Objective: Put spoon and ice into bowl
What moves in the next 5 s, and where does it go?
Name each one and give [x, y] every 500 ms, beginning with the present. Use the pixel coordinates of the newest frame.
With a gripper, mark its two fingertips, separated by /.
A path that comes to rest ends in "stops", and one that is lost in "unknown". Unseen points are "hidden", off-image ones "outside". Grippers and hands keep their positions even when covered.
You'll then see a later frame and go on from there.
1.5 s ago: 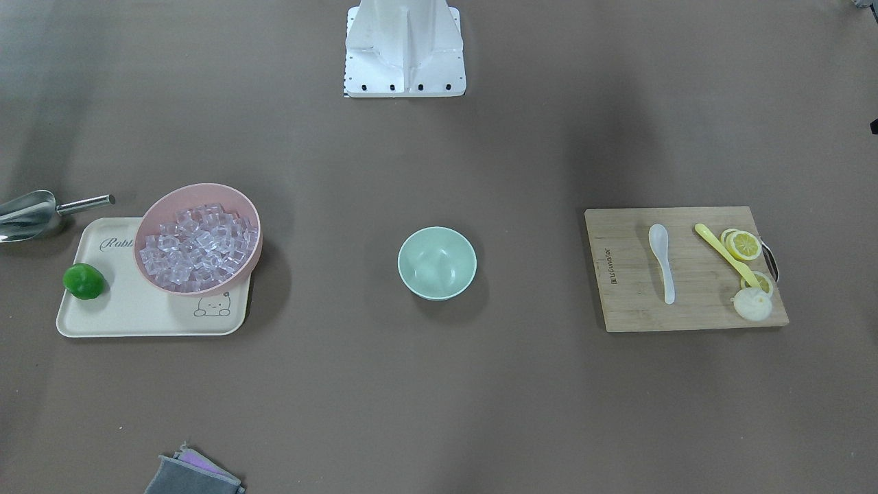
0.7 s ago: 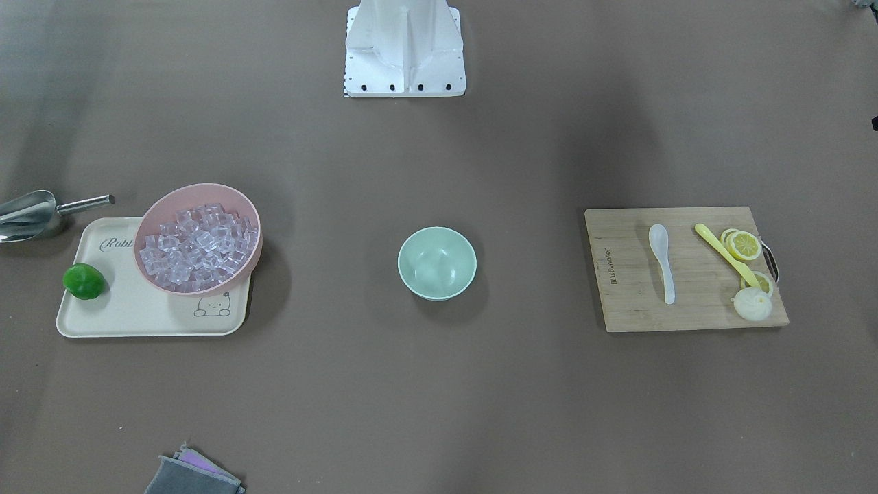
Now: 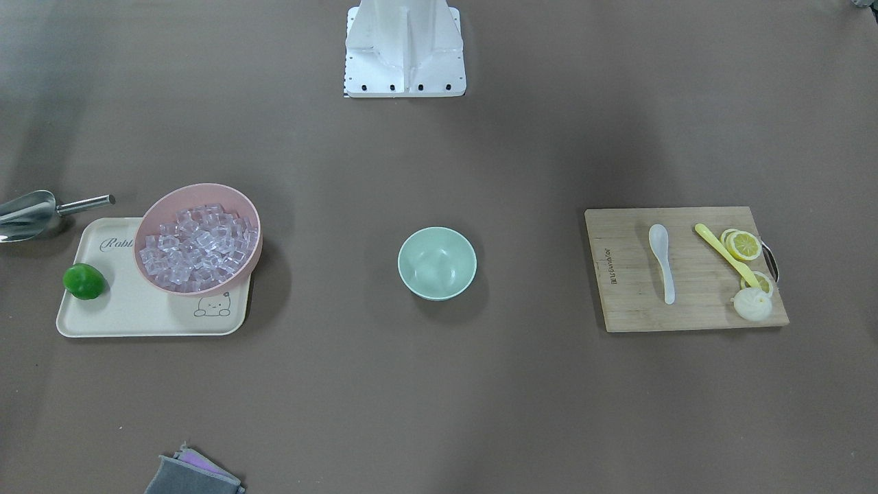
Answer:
white spoon: [663, 259] [663, 259] [663, 259] [663, 259] [663, 259] [663, 259] [663, 259] [662, 259] [662, 259] [649, 258] [597, 254]
robot's left gripper: outside outside outside/[834, 194] [821, 230]/[771, 218] [748, 263]/[703, 256] [690, 277]/[664, 273] [677, 280]/[656, 278] [676, 280]/[656, 277] [672, 280]/[655, 278] [663, 277]/[655, 276] [631, 273]/[623, 273]
robot's right gripper: outside outside [22, 172]/outside [139, 214]/[75, 217] [217, 216]/[155, 216] [228, 214]/[167, 214] stops

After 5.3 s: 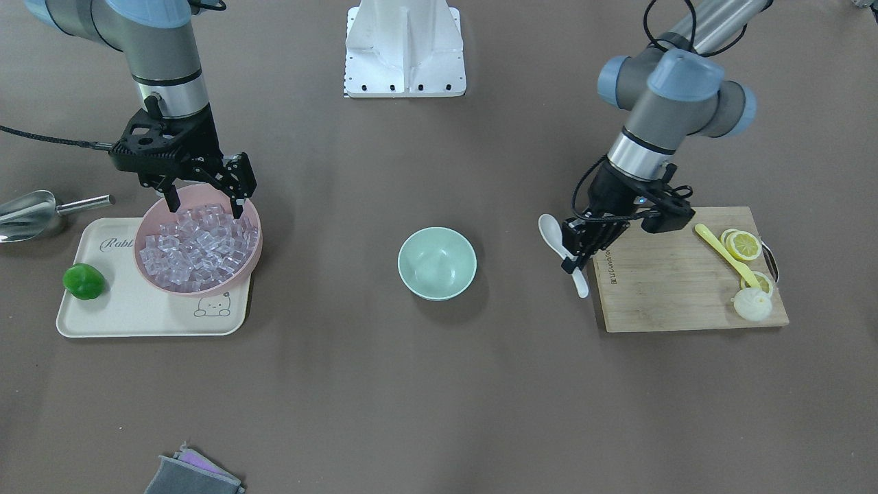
white spoon: [561, 251] [524, 259] [487, 267] [450, 274] stops
clear ice cube: [203, 242] [203, 242] [203, 242] [203, 242] [203, 242] [203, 242] [203, 242] [204, 242] [220, 241] [247, 239] [322, 238]
robot's left gripper: [573, 270]/[566, 271] [499, 268]/[493, 271] [476, 267]/[470, 269] [480, 246]/[451, 252] [574, 220]/[524, 219] [697, 231]/[641, 223] [715, 232]/[659, 223] [716, 232]/[659, 223] [716, 232]/[660, 224] [716, 230]/[660, 222] [769, 237]/[710, 224]
robot's right gripper: [238, 217]/[180, 211] [242, 217]/[185, 210] [243, 217]/[186, 210] [244, 219]/[187, 212] [236, 227]/[182, 217] [215, 248]/[170, 234] [213, 252]/[182, 240] [216, 249]/[192, 240] [222, 246]/[206, 240] [256, 243]/[240, 239] [332, 242]/[315, 239]

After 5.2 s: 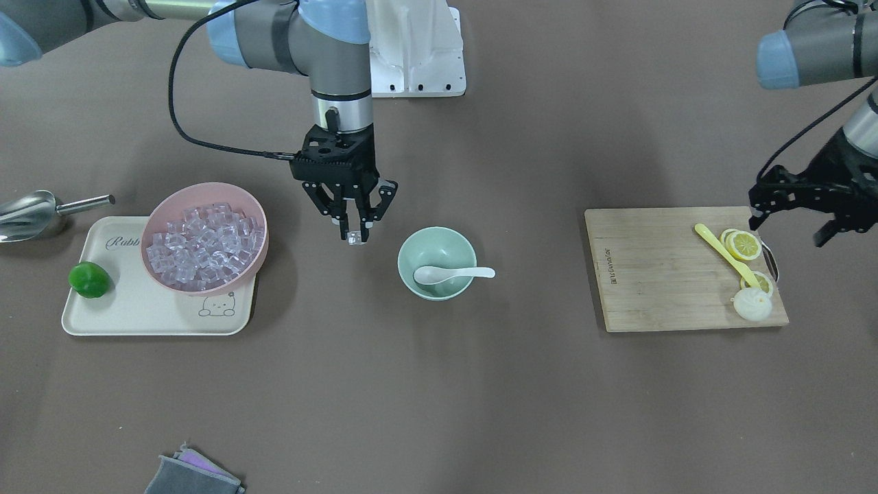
clear ice cube: [354, 237] [382, 244] [410, 251] [439, 258] stops
robot's left gripper: [812, 243]/[752, 227] [861, 244]/[800, 227] [862, 242]/[802, 225] [868, 240]/[807, 224] outside/[825, 209] outside/[854, 170] outside outside outside outside outside
robot's right gripper: [363, 241]/[346, 239] [424, 247]/[408, 247] [440, 239]/[423, 239] [457, 231]/[410, 231] [421, 253]/[368, 249] [285, 245]/[223, 245] [56, 239]/outside outside outside outside outside

